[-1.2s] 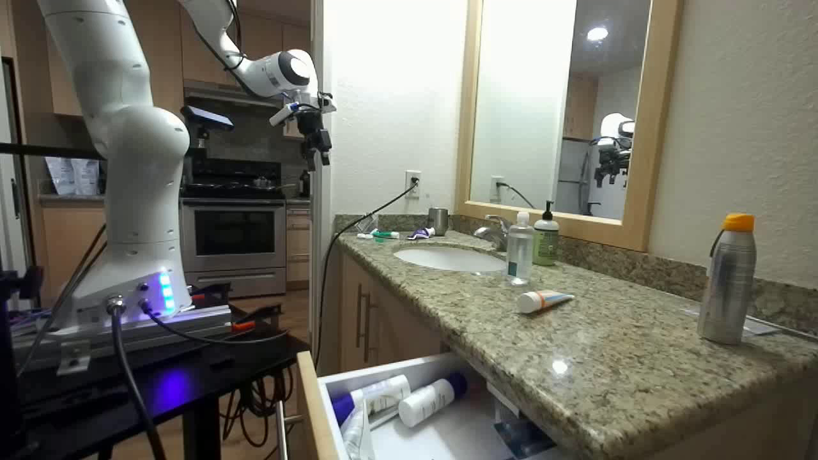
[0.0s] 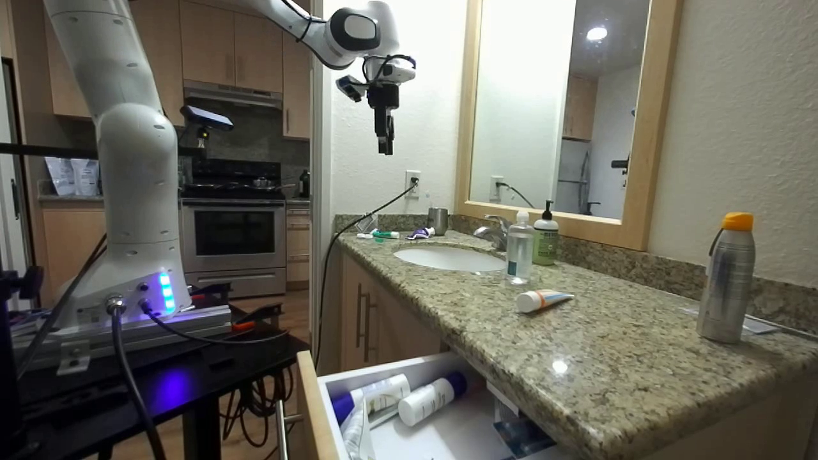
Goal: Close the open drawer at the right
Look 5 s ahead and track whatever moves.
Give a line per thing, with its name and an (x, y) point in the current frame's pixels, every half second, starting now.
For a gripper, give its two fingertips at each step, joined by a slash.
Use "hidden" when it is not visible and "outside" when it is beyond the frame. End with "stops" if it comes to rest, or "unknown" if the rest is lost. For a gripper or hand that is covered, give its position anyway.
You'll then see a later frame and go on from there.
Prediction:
wooden drawer with metal handle: (412, 413) (412, 413) (412, 413) (412, 413) (412, 413) (412, 413) (412, 413) (413, 412) (423, 411) (443, 409) (461, 407)
gripper: (385, 153)/(389, 155) (376, 154)/(384, 153) (410, 160)/(430, 160) (432, 226)/(469, 226) (426, 256)/(469, 257) (412, 280)/(463, 283) (351, 359)/(424, 369) (310, 438)/(398, 452) outside outside outside

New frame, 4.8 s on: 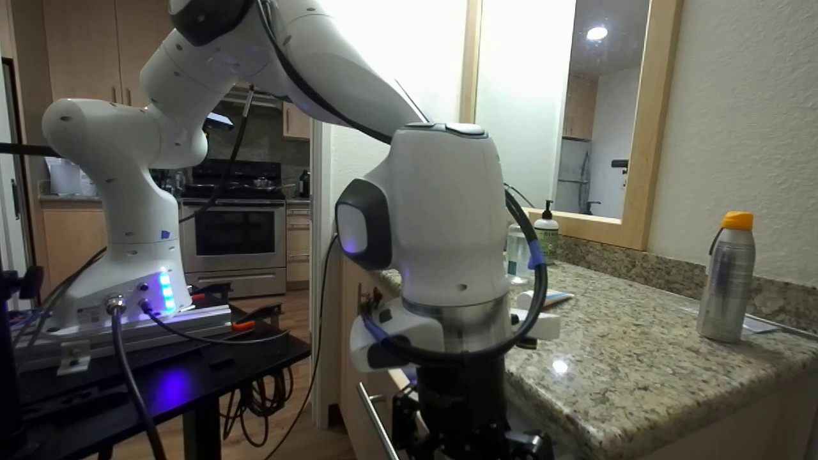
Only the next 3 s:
wooden drawer with metal handle: (455, 408) (469, 405) (476, 404) (477, 404) (477, 404) (480, 404) (484, 404)
gripper: outside outside (497, 457)/outside (429, 422)/outside (362, 396)/(452, 427) (385, 440)/(453, 449) outside

